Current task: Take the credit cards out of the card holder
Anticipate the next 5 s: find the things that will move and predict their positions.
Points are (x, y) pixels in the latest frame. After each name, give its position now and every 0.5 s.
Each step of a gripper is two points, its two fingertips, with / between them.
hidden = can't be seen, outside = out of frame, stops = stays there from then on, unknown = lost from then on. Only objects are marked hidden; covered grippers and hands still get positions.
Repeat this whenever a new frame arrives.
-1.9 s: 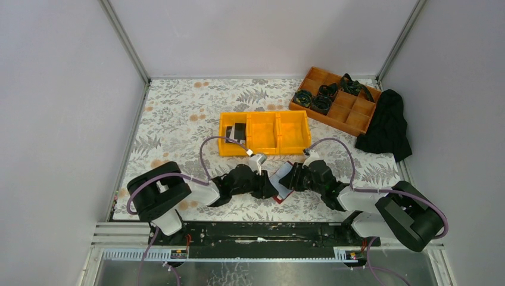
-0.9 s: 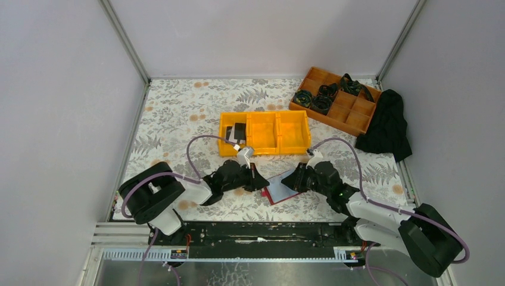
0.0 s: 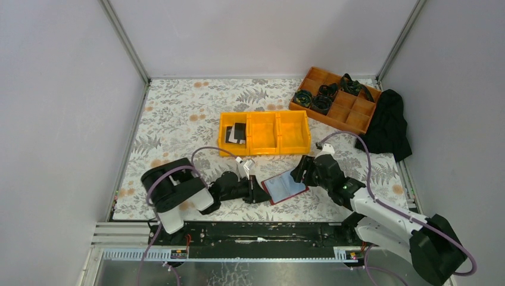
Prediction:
robot's left gripper: (271, 197)/(272, 197) (266, 193)/(266, 193) (267, 184)/(268, 184) (267, 179)/(270, 179) (270, 181)/(274, 181) (279, 178)/(279, 178) (287, 178)/(287, 178) (293, 181)/(293, 181) (291, 182)/(292, 182) (285, 181)/(285, 181) (281, 185)/(282, 185)
robot's right gripper: (292, 173)/(304, 174) (292, 181)/(303, 183) (291, 185)/(301, 186) (292, 184)/(301, 185) (292, 184)/(301, 185) (291, 183)/(300, 184) (291, 183)/(300, 184) (292, 183)/(302, 184) (296, 179)/(306, 180) (297, 179)/(307, 181) (299, 180)/(301, 180)

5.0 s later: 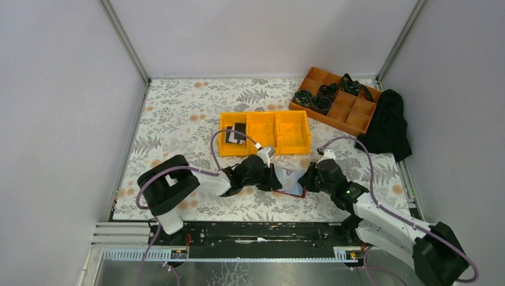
light grey credit card: (286, 177) (285, 177) (284, 177) (279, 176) (265, 161) (245, 137) (234, 123) (237, 127) (240, 129) stops
robot's left gripper: (281, 185)/(281, 185) (277, 180)/(278, 181) (279, 181)/(285, 182) (285, 182)/(285, 182) (264, 166)/(264, 166) (233, 133)/(233, 133) (234, 125)/(234, 125) (239, 129)/(239, 129) (241, 132)/(241, 132) (239, 131)/(241, 131) (233, 128)/(235, 127)

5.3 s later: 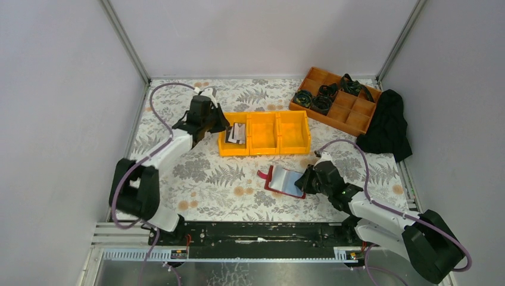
robot's left gripper: (228, 123)/(229, 123) (269, 156)/(270, 156) (280, 181)/(281, 181) (285, 180)/(286, 180) (287, 180)/(287, 181) (287, 181)/(287, 181) (275, 170)/(276, 170) (269, 171)/(270, 172) (280, 183)/(281, 183) stops
robot's right gripper: (296, 182)/(296, 182) (295, 182)/(297, 182) (297, 180)/(303, 181) (298, 184)/(302, 185) (295, 183)/(299, 183) (293, 182)/(296, 183) (287, 177)/(291, 178) (281, 170)/(285, 171) (298, 177)/(304, 178) (300, 185)/(307, 186) (300, 182)/(306, 184)

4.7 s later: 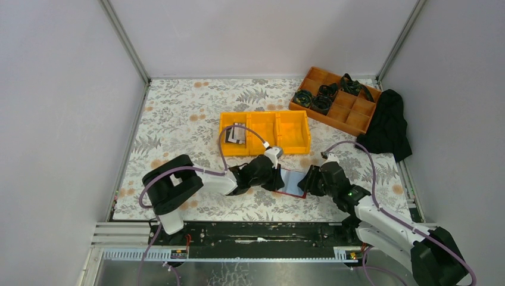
robot's left gripper: (283, 184)/(284, 184) (284, 184)/(285, 184) (284, 184)/(285, 184) (284, 184)/(285, 184) (274, 178)/(275, 178) (269, 181)/(270, 182) (269, 181)/(270, 182) (269, 178)/(271, 178) (273, 183)/(278, 184) stops
robot's right gripper: (299, 184)/(306, 185) (298, 182)/(305, 183) (293, 182)/(299, 183) (286, 176)/(292, 178) (284, 176)/(289, 178) (279, 174)/(289, 176) (280, 176)/(289, 178) stops

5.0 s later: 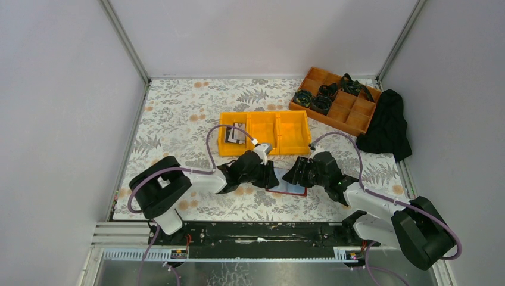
red card holder: (287, 181) (293, 181) (296, 182) stops
robot's left gripper: (272, 180)/(279, 182) (280, 182)/(286, 183) (285, 183)/(290, 184) (278, 178)/(283, 179) (276, 179)/(282, 180) (280, 179)/(285, 179) (281, 179)/(287, 180) (287, 183)/(292, 183) (291, 183)/(295, 183) (293, 180)/(298, 180) (303, 172)/(307, 172)
robot's right gripper: (283, 177)/(292, 179) (284, 177)/(292, 178) (286, 178)/(294, 179) (291, 176)/(300, 178) (288, 179)/(296, 180) (287, 179)/(296, 180) (287, 179)/(296, 180) (289, 178)/(297, 180) (291, 178)/(298, 179) (298, 179)/(305, 180) (305, 171)/(313, 173)

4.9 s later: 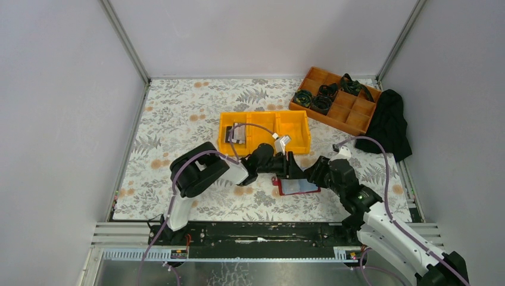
red card holder: (298, 181) (298, 181) (299, 182) (299, 181) (298, 182) (289, 189) (288, 190) (289, 185) (292, 180) (295, 175) (296, 175)
robot's left gripper: (301, 174)/(305, 174) (288, 159)/(293, 158) (279, 175)/(284, 175) (283, 175)/(287, 175) (281, 171)/(285, 171) (281, 170)/(284, 169) (280, 169)/(284, 169) (278, 166)/(282, 166) (275, 169)/(278, 169) (274, 171)/(278, 170) (285, 178)/(289, 178)
robot's right gripper: (305, 171)/(312, 173) (304, 170)/(312, 171) (292, 173)/(298, 174) (292, 171)/(298, 173) (288, 172)/(294, 173) (286, 178)/(291, 179) (284, 177)/(289, 179) (283, 170)/(288, 172) (284, 160)/(290, 161) (286, 166)/(292, 167) (289, 170)/(295, 172)

